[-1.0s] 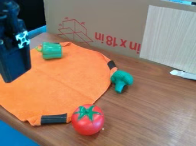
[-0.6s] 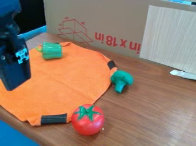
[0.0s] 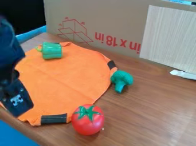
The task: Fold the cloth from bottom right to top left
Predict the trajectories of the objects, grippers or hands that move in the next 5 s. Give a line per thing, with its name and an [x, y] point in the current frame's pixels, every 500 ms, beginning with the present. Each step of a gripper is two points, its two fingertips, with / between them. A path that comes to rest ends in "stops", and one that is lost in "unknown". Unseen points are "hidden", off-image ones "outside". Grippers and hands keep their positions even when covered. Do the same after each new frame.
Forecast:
orange cloth: [54, 81] [54, 81] [54, 81] [54, 81] [54, 79] [55, 76] [56, 72] [57, 68] [55, 63] [54, 59] [53, 55]
green toy broccoli: [122, 80] [122, 80] [122, 80] [122, 80] [122, 80] [123, 81] [125, 81] [126, 82] stops
black robot gripper: [25, 112]/[21, 98] [37, 124]/[30, 112] [51, 128]/[44, 119] [50, 128]/[44, 118] [49, 123]/[45, 116] [49, 102]/[46, 96] [50, 81]/[48, 77] [50, 62]/[48, 59] [47, 50]/[46, 47] [46, 42]/[45, 39] [46, 36]/[45, 34]

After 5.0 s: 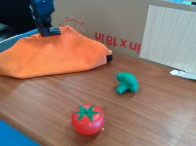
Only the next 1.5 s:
black robot gripper: [46, 36]/[45, 34] [46, 31]/[45, 29] [47, 31]/[46, 29] [50, 33]/[44, 28]

